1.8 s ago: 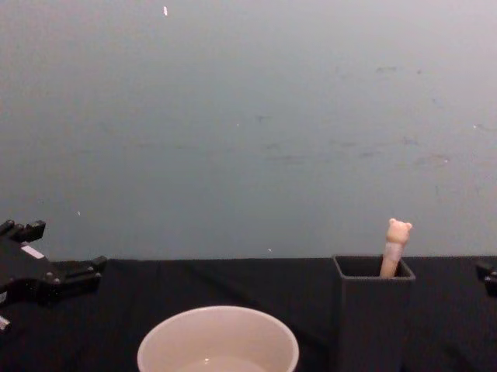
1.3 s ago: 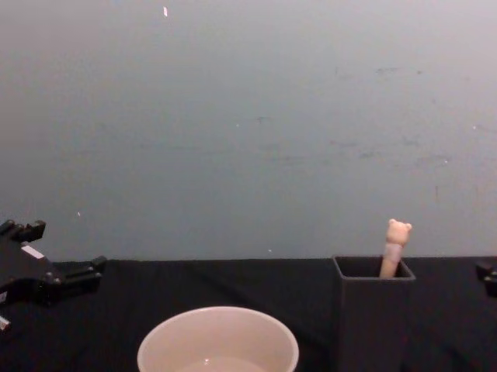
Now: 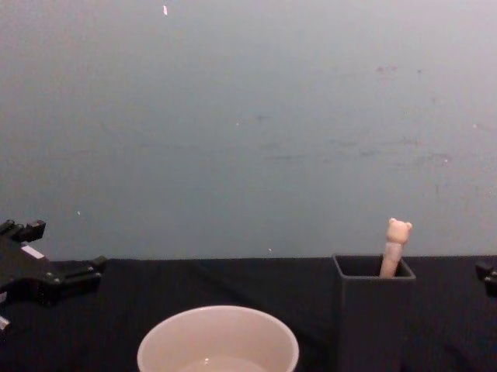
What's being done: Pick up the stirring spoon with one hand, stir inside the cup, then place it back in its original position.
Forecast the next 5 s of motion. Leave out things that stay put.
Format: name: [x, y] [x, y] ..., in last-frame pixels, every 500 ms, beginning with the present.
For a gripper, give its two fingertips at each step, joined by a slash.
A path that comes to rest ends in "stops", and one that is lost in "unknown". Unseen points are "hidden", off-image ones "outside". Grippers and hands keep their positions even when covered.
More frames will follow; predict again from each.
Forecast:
spoon with pink bear handle: [378, 303] [378, 303] [378, 303] [378, 303] [378, 303] [378, 303] [378, 303] [378, 303] [378, 303] [378, 303] [380, 261]
robot's right gripper: [485, 270]/outside [485, 270]/outside [474, 254]/outside [443, 239]/[487, 222] [400, 242]/[438, 227] [372, 243]/[408, 229] [365, 249]/[402, 232] [366, 249]/[401, 232] [373, 244]/[394, 234] [382, 242]/[390, 238] [376, 223]/[384, 219]

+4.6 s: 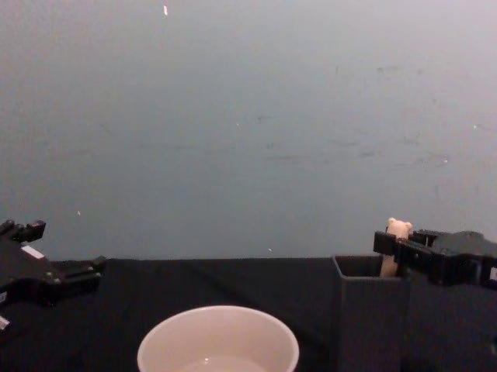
spoon with pink bear handle: [378, 303] [380, 251] [382, 198] [374, 154] [312, 183] [258, 241] [232, 276] [218, 295] [222, 307] [230, 317] [238, 326]
robot's right gripper: [382, 242]/[390, 238] [375, 212]/[384, 208] [388, 139]/[397, 135] [388, 86]/[398, 82] [318, 110]/[328, 105] [254, 177]/[264, 170] [220, 219]/[230, 210] [206, 240]/[216, 230] [209, 248]/[218, 238] [236, 251]/[245, 240] [228, 265]/[237, 252]

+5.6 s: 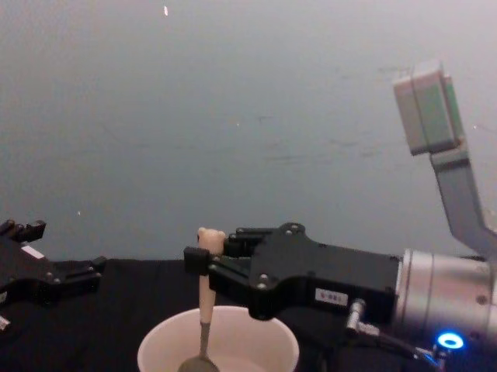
spoon with pink bear handle: [205, 314] [225, 297] [232, 313] [214, 315] [207, 296] [240, 297] [247, 313] [224, 322] [204, 305] [223, 296] [244, 311]
robot's right gripper: [193, 256]/[203, 244] [214, 242]/[224, 232] [238, 251]/[247, 240] [198, 265]/[207, 253] [196, 236]/[206, 226] [235, 239]/[244, 229] [245, 255]/[254, 245] [207, 261]/[216, 249] [187, 249]/[197, 239] [213, 239]/[223, 229] [239, 252]/[248, 241]

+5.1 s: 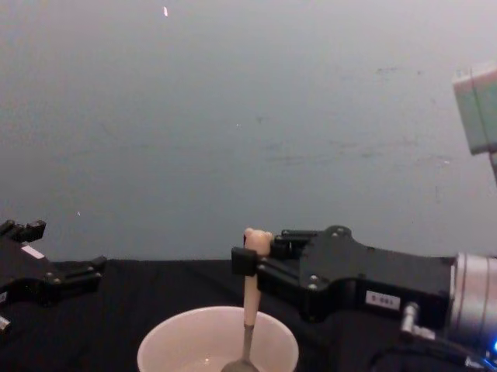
spoon with pink bear handle: [248, 315] [215, 328] [203, 304] [228, 300] [238, 248] [283, 171] [336, 174] [388, 176] [381, 226] [370, 274] [367, 289]
robot's right gripper: [239, 257]/[248, 246] [203, 270]/[213, 258] [192, 247]/[202, 237] [218, 244]/[227, 235] [232, 191]/[242, 182] [283, 107]/[293, 100] [351, 95]/[360, 88] [389, 113]/[398, 106] [376, 173]/[385, 165] [361, 221]/[369, 214] [355, 238]/[363, 231]

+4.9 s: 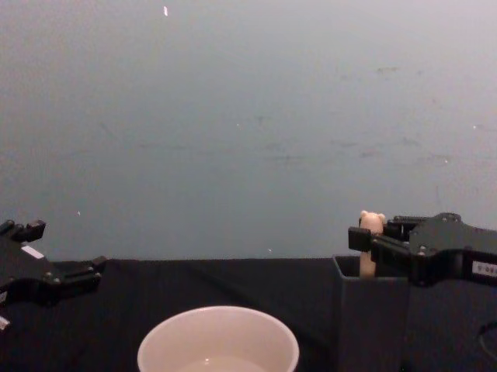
spoon with pink bear handle: [367, 289] [367, 291] [367, 293] [369, 294] [377, 303] stops
robot's right gripper: [356, 236]/[364, 229] [355, 239]/[363, 232] [347, 243]/[367, 225] [340, 251]/[375, 218] [356, 191]/[398, 165] [416, 170]/[471, 157] [418, 237]/[473, 223] [417, 235]/[473, 221] stops

